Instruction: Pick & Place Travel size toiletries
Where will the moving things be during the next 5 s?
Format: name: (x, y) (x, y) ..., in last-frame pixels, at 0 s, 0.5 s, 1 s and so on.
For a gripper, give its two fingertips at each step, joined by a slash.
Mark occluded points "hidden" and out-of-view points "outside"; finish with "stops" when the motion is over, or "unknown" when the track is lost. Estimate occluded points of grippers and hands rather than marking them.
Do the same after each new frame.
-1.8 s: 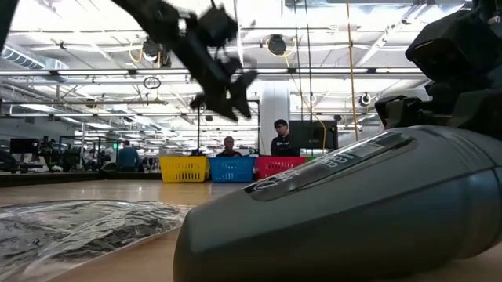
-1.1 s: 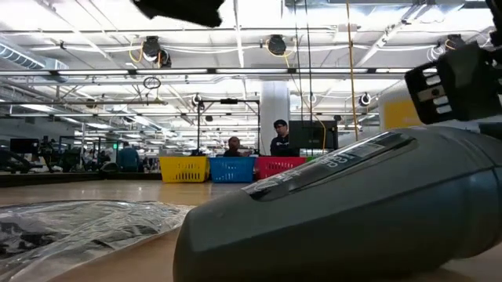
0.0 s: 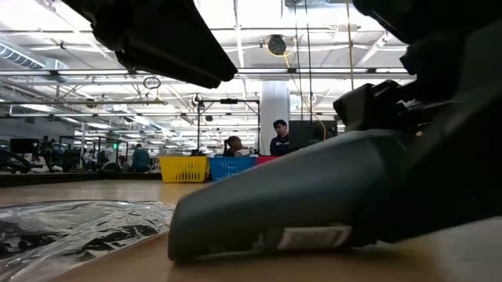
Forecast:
dark gray toiletry bottle: (306, 197) (328, 111) (334, 142) (329, 161) (329, 168) stops
black brush in clear wrapper: (71, 233) (71, 233) (71, 233) (71, 233) (71, 233) (71, 233) (71, 233) (70, 209) (82, 165) (97, 224) (106, 222)
robot's left gripper: (223, 83)/(235, 74) (183, 116)/(195, 121) (196, 116)/(209, 123) (195, 117)/(209, 124) (175, 84)/(186, 87) (128, 44)/(126, 30) (184, 141)/(166, 131) (125, 201)/(87, 201) (138, 200)/(137, 201) (199, 143)/(198, 142) (159, 202)/(147, 196)
robot's right gripper: (374, 204)/(326, 194) (338, 108)/(345, 107) (334, 138)/(345, 134) (327, 162)/(342, 158) (311, 129)/(322, 128) (382, 148)/(367, 146) (402, 180)/(378, 176) (418, 170)/(384, 171) (414, 158)/(376, 157) (392, 139)/(357, 147) (390, 145)/(356, 151)

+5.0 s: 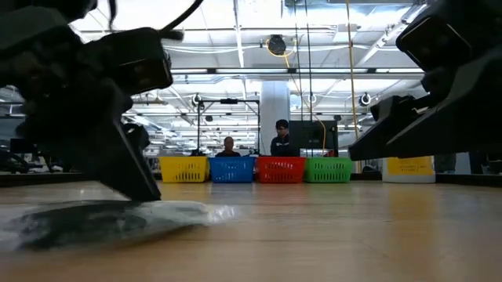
black brush in clear wrapper: (106, 222) (133, 215) (227, 208) (238, 205) (249, 202) (264, 182) (287, 136) (293, 112) (299, 108) (300, 111) (294, 116)
robot's left gripper: (159, 202)/(147, 196) (185, 193)/(184, 192) (265, 70)/(265, 70) (217, 173)/(215, 165) (159, 221)/(153, 221) (228, 168)/(228, 168) (266, 78)/(266, 78) (262, 56)/(262, 56) (263, 61)/(263, 60) (207, 93)/(207, 89) (202, 115)/(208, 115)
robot's right gripper: (390, 145)/(356, 151) (391, 147)/(357, 152) (369, 125)/(346, 140) (362, 130)/(344, 147) (362, 131)/(344, 146) (414, 156)/(364, 141) (347, 105)/(331, 97) (359, 93)/(337, 115) (329, 114)/(321, 121) (332, 88)/(332, 88) (308, 100)/(309, 99)

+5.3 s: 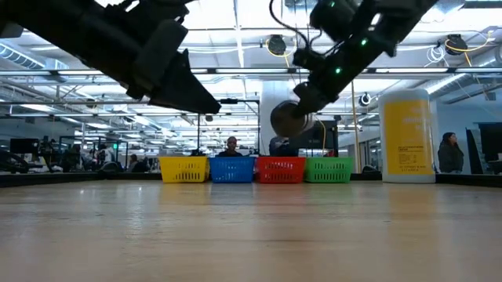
black brush in clear wrapper: (291, 119) (288, 137) (282, 152) (278, 160) (278, 163) (278, 164) (278, 164) stops
robot's right gripper: (297, 114)/(297, 113) (295, 131)/(296, 131) (288, 149)/(290, 148) (280, 149)/(290, 146) (282, 144)/(292, 143) (261, 138)/(269, 142) (277, 155)/(283, 155) (261, 142)/(266, 144) (274, 156)/(280, 156) (268, 156)/(275, 158) (273, 140)/(279, 141)

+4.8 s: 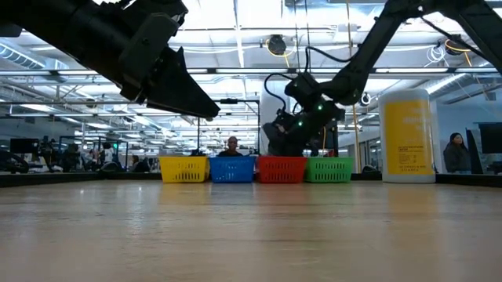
robot's left gripper: (214, 113)/(220, 111) (209, 110)/(214, 107) (226, 96)/(231, 90) (218, 47)/(221, 39) (161, 82)/(164, 76) (126, 82)/(127, 78) (133, 73)/(133, 72) (133, 72)/(133, 71) (127, 79)/(126, 78) (127, 70)/(127, 70) (128, 70)/(127, 69)
robot's right gripper: (271, 159)/(277, 161) (284, 116)/(288, 117) (384, 92)/(384, 93) (416, 80)/(415, 80) (391, 93)/(390, 93) (390, 94)/(390, 94) (390, 95)/(389, 95) (390, 94)/(389, 95) (390, 94)/(389, 94) (389, 93)/(389, 93) (391, 85)/(390, 85)

